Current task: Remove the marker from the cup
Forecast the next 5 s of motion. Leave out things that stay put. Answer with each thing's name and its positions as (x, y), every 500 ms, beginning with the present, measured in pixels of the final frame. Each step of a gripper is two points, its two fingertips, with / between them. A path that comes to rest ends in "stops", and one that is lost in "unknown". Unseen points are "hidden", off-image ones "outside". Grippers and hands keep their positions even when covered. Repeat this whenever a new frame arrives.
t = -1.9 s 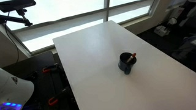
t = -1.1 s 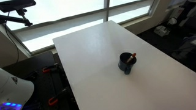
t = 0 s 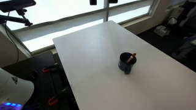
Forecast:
gripper: (114, 3)/(95, 5) (130, 7)/(110, 7) (133, 2)/(113, 2) (129, 7)/(111, 6) (128, 23)/(113, 20) (134, 33)/(119, 29) (135, 49)/(120, 42) (135, 57)/(121, 49) (134, 57)/(120, 50) (131, 60)/(119, 52) (134, 61)/(123, 54)

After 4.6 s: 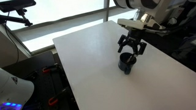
orange and white marker: (129, 60) (129, 60) (129, 60) (130, 60) (130, 60) (131, 60) (134, 55) (136, 49) (127, 45) (116, 47) (108, 56)
gripper: (131, 60)/(120, 53) (135, 61)/(124, 54) (137, 61)/(126, 55) (135, 62)/(128, 57) (133, 60)/(131, 58) (134, 59)/(132, 58) (141, 54)/(138, 52) (141, 46)/(138, 45) (130, 42)/(127, 41) (118, 43)/(115, 42) (110, 54)/(107, 53)

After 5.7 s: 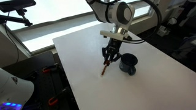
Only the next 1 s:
orange and white marker: (104, 69) (106, 71) (107, 73)
gripper: (108, 66)/(105, 65) (110, 71)/(107, 69) (110, 71)/(107, 69)

